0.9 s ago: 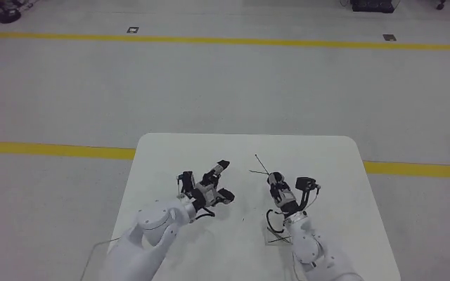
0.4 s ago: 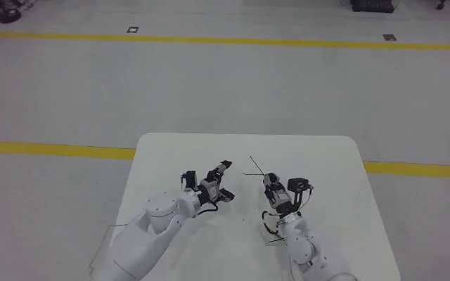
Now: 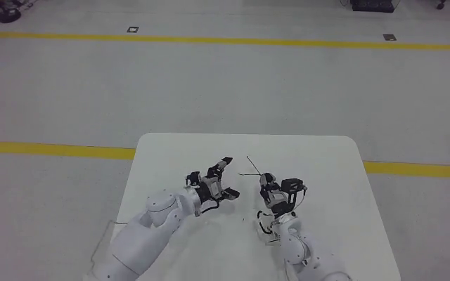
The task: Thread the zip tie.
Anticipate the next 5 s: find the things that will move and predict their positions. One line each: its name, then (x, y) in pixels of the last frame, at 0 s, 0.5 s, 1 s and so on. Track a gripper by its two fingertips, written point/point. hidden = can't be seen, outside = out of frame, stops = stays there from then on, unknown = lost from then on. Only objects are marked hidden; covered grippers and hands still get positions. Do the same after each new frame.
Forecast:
black zip tie: (255, 167) (255, 168) (256, 166) (254, 167) (252, 168) (251, 169) (251, 169) (250, 170) (245, 155) (240, 150) (228, 150)
black zip tie: (250, 174) (249, 175) (250, 174) (249, 173) (248, 173) (247, 171) (246, 166) (242, 161) (236, 147) (229, 143) (217, 145)
left gripper: (232, 158)/(239, 194) (238, 155)/(244, 188) (243, 165)/(245, 182) (243, 167)/(245, 179) (244, 169)/(244, 176) (244, 170)/(244, 173) (243, 164)/(243, 166) (238, 156)/(238, 159) (231, 150)/(231, 152) (225, 148)/(226, 150) (213, 150)/(214, 152)
right gripper: (262, 176)/(265, 174) (261, 176)/(264, 175) (262, 175)/(266, 174) (261, 176)/(264, 174) (259, 176)/(263, 175) (258, 177)/(261, 176) (256, 178)/(259, 176) (255, 177)/(259, 176) (255, 177)/(259, 176) (255, 177)/(259, 176) (264, 177)/(281, 176)

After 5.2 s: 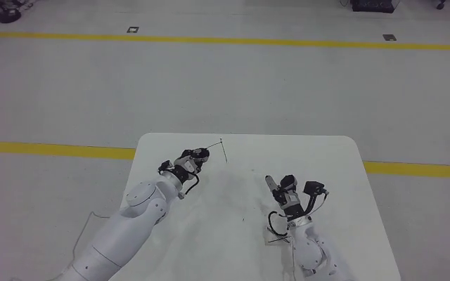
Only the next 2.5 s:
black zip tie: (224, 150) (221, 156) (217, 175) (219, 181) (219, 177) (218, 173)
black zip tie: (212, 145) (210, 151) (205, 170) (208, 175) (205, 177) (204, 178)
left gripper: (208, 150)/(209, 153) (205, 156)/(206, 159) (202, 174)/(202, 176) (204, 178)/(205, 181) (202, 175)/(206, 182) (192, 161)/(204, 186)
right gripper: (267, 176)/(290, 176) (271, 178)/(292, 178) (292, 173)/(307, 177) (296, 173)/(310, 178) (294, 174)/(308, 178) (292, 174)/(306, 177)

